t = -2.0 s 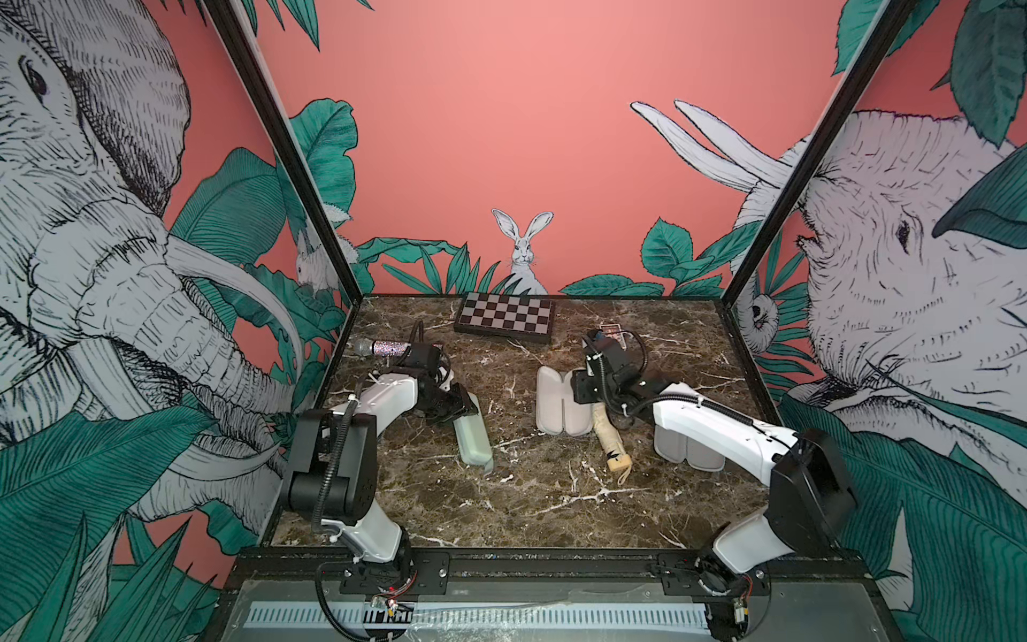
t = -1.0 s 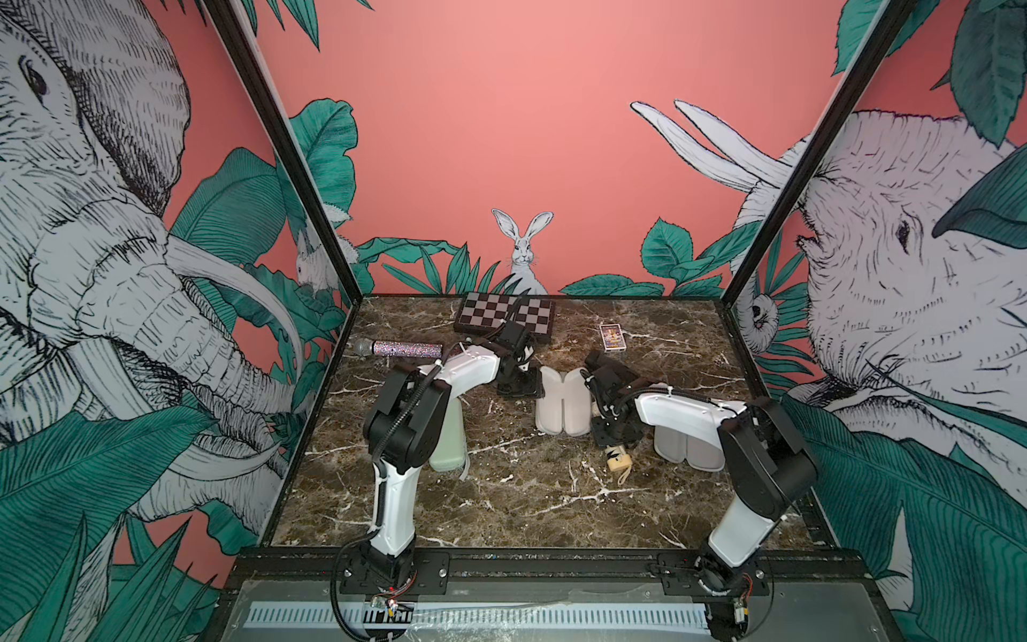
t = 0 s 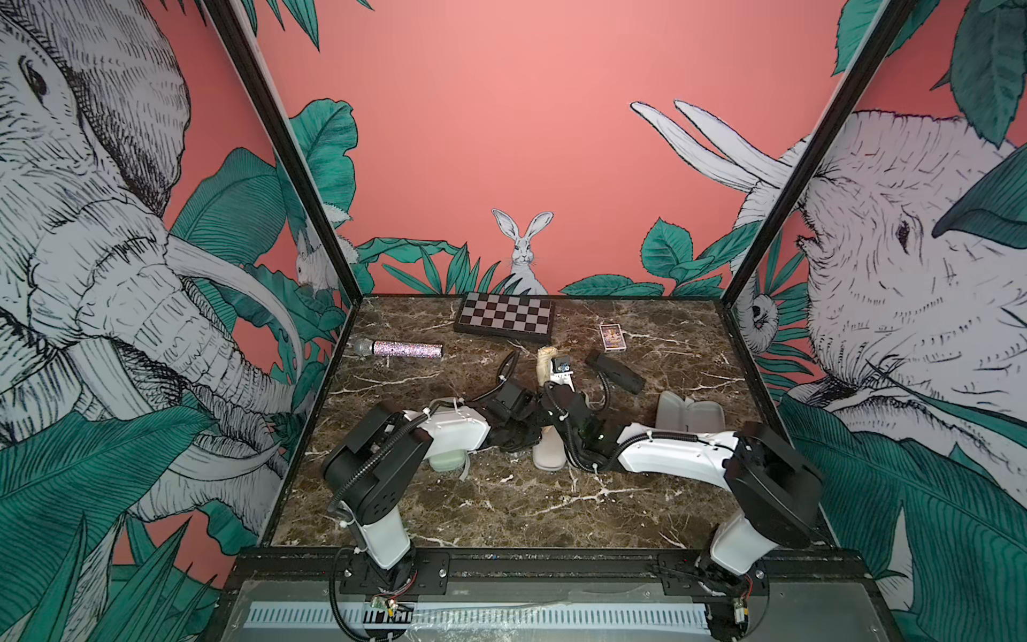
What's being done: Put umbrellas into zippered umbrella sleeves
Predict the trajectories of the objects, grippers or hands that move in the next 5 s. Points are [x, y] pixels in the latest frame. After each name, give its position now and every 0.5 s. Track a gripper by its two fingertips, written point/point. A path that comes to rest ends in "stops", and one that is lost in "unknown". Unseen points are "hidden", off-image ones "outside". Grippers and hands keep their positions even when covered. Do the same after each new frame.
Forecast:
beige zippered sleeve with grey lining: [560, 433] [561, 433] [562, 433] [562, 433] [562, 433] [560, 432] [557, 430] [551, 429] [546, 431] stops
beige folded umbrella: [550, 390] [548, 416] [548, 430] [549, 435] [549, 435] [549, 435] [549, 435] hidden hidden hidden hidden
robot's left gripper: [536, 439]/[542, 436] [541, 440]/[541, 439] [536, 436]/[539, 434] [537, 438]/[543, 435] [537, 439]/[540, 437] [523, 427]/[531, 421] [527, 435]/[532, 431] [516, 429]/[522, 425] [530, 427]/[544, 415] [505, 428]/[524, 417] [527, 426]/[541, 415]
robot's right gripper: [537, 387]/[551, 386] [546, 424]/[560, 424] [541, 425]/[555, 424] [538, 415]/[561, 412] [541, 423]/[554, 422] [577, 380]/[599, 382] [581, 412]/[596, 417] [554, 422]/[572, 426] [544, 423]/[560, 427] [545, 428]/[561, 433] [540, 427]/[549, 432]

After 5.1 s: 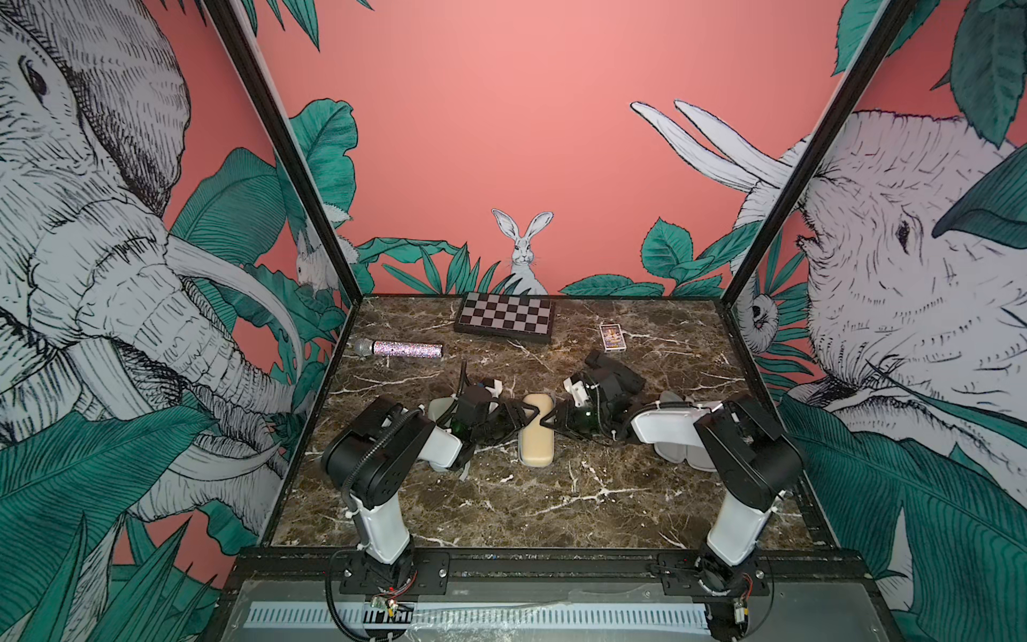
beige zippered sleeve with grey lining: [538, 430] [539, 427] [552, 438] [549, 420] [539, 404] [535, 395] [526, 377] stops
robot's left gripper: [527, 423]/[540, 412] [534, 417]/[536, 414] [546, 427]/[548, 424] [544, 408]/[546, 401] [536, 401]/[543, 387] [541, 386]/[545, 378] [524, 362]/[527, 353] stops
robot's right gripper: [539, 424]/[547, 429] [542, 421]/[550, 428] [551, 436]/[564, 448] [549, 421]/[554, 429] [538, 411]/[542, 418] [537, 402]/[546, 413] [564, 421]/[570, 419] [540, 416]/[550, 408] [537, 413]/[545, 403] stops

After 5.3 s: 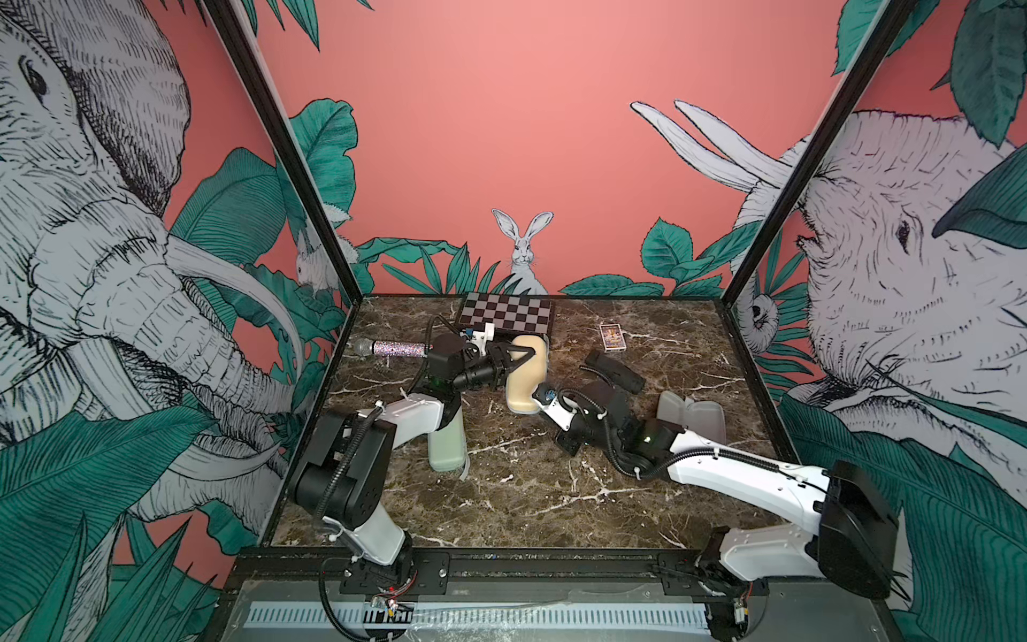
beige zippered sleeve with grey lining: [526, 374] [526, 381] [522, 396] [523, 395] [524, 396] [524, 395] [525, 403] [522, 405] stops
robot's left gripper: [528, 359]/[531, 351] [525, 366]/[528, 357] [512, 385]/[517, 376] [506, 410]/[514, 398] [507, 401]/[519, 395] [499, 450]/[512, 443] [499, 382]/[512, 377] [538, 376]/[545, 374] [544, 385]/[548, 383] stops
robot's right gripper: [539, 416]/[539, 416] [522, 425]/[522, 425] [529, 432]/[529, 432] [548, 436]/[548, 436] [556, 413]/[556, 413] [560, 404]/[560, 404] [562, 407]/[562, 407] [558, 397]/[558, 397] [555, 398]/[555, 398] [552, 405]/[553, 405] [553, 418]/[553, 418]

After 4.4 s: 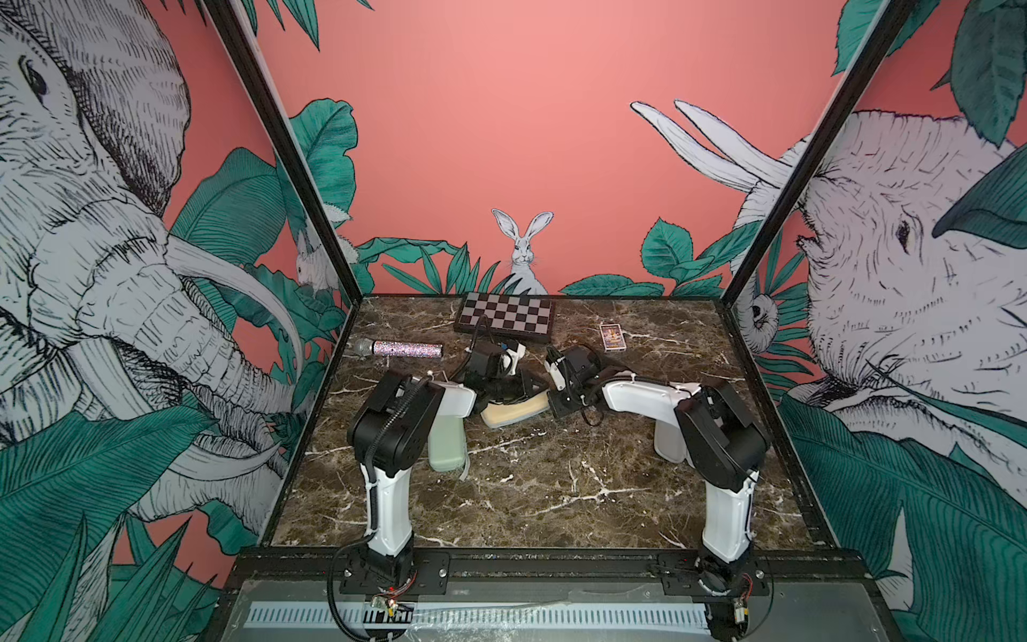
beige zippered sleeve with grey lining: [518, 404] [515, 404] [515, 407] [514, 408] [512, 408] [510, 408] [510, 401] [509, 398] [507, 393] stops
robot's left gripper: [542, 388]/[545, 387] [539, 384]/[542, 382] [538, 383]/[541, 382] [532, 385]/[535, 383] [519, 405]/[524, 402] [537, 385]/[541, 383] [538, 397]/[539, 397] [534, 390]/[535, 390] [532, 395]/[532, 395] [527, 411]/[528, 411] [524, 399]/[524, 399]
robot's right gripper: [552, 403]/[553, 403] [551, 419]/[551, 419] [548, 426]/[548, 426] [554, 417]/[554, 417] [550, 396]/[550, 396] [546, 398]/[546, 398] [550, 398]/[550, 398] [544, 423]/[544, 423] [559, 407]/[567, 399] [546, 405]/[552, 392] [542, 401]/[546, 388]

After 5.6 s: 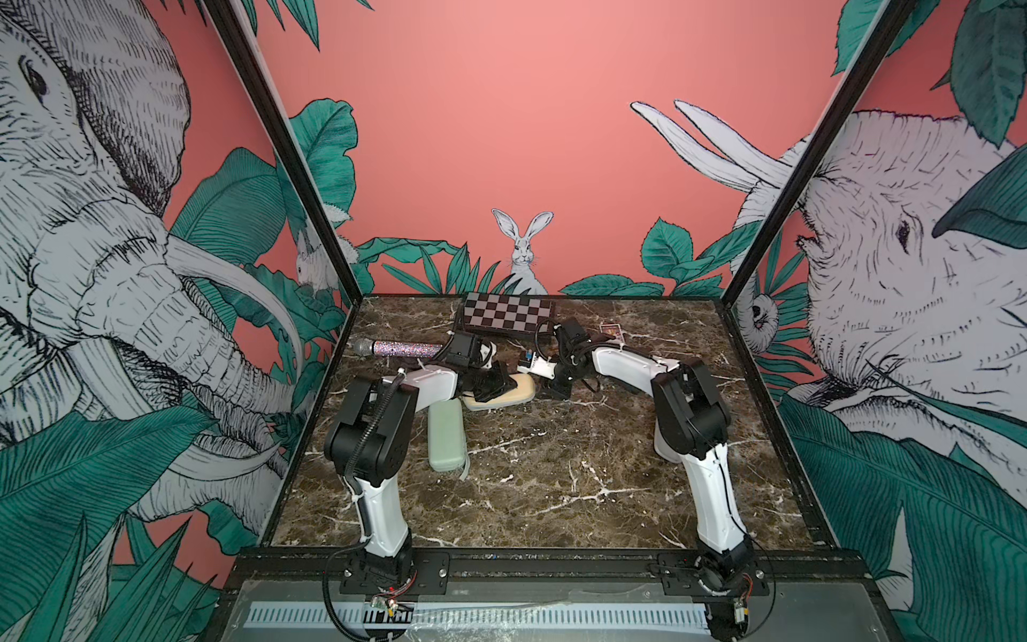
beige zippered sleeve with grey lining: [499, 392] [499, 390] [499, 387] [511, 372] [522, 374] [525, 384] [527, 384] [534, 386] [546, 393] [555, 399] [559, 398]
robot's left gripper: [515, 385]/[515, 385] [517, 386]/[517, 386] [519, 384]/[519, 384] [522, 384]/[522, 384] [530, 380]/[530, 380] [510, 393]/[520, 386] [504, 395]/[518, 385] [524, 394]/[528, 387] [537, 385]/[537, 385] [545, 398]/[545, 397] [534, 398]/[537, 390]
robot's right gripper: [536, 397]/[539, 385] [534, 396]/[536, 385] [533, 390]/[533, 389] [534, 404]/[534, 404] [529, 430]/[529, 430] [535, 371]/[550, 371] [530, 380]/[552, 388] [527, 380]/[541, 394] [540, 392]/[552, 411] [549, 399]/[557, 421] [552, 398]/[555, 409]

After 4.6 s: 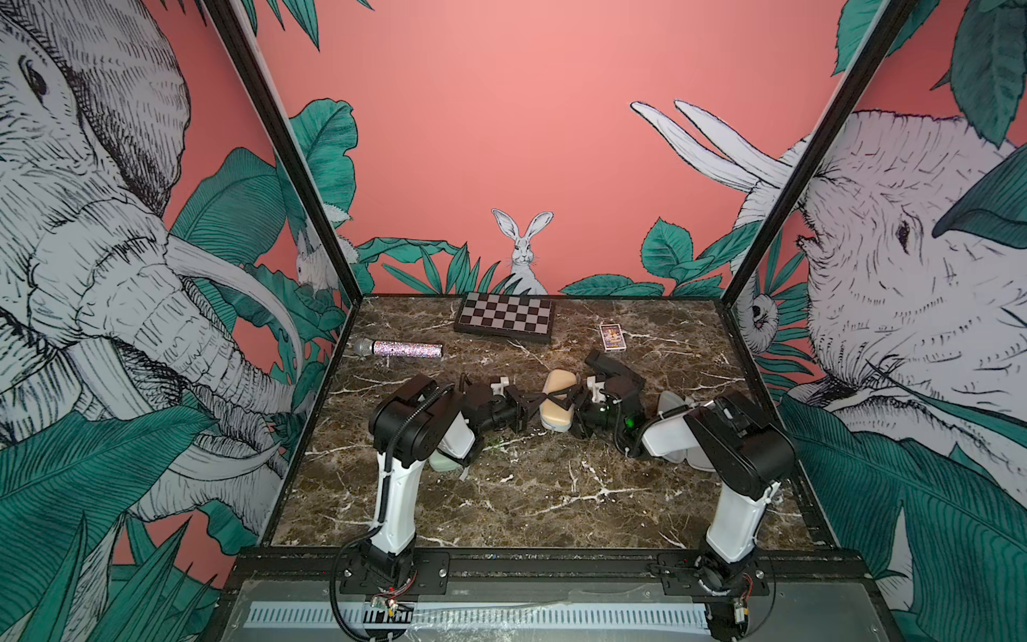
beige zippered sleeve with grey lining: [557, 400] [560, 398] [552, 377] [549, 378] [550, 377] [547, 372] [561, 386] [569, 391] [566, 380] [563, 369] [558, 356]
robot's left gripper: [545, 397]/[545, 397] [525, 384]/[532, 376] [529, 399]/[544, 403] [529, 399]/[542, 403] [531, 406]/[544, 410] [526, 400]/[536, 402] [521, 403]/[522, 403] [539, 410]/[547, 412] [544, 407]/[555, 411] [538, 396]/[551, 400] [546, 389]/[557, 392]
robot's right gripper: [548, 396]/[556, 417] [554, 397]/[557, 408] [544, 379]/[548, 390] [543, 379]/[547, 390] [541, 375]/[545, 387] [536, 372]/[539, 383] [546, 387]/[550, 398] [564, 395]/[567, 406] [555, 387]/[558, 399] [554, 369]/[558, 380] [550, 357]/[552, 367]

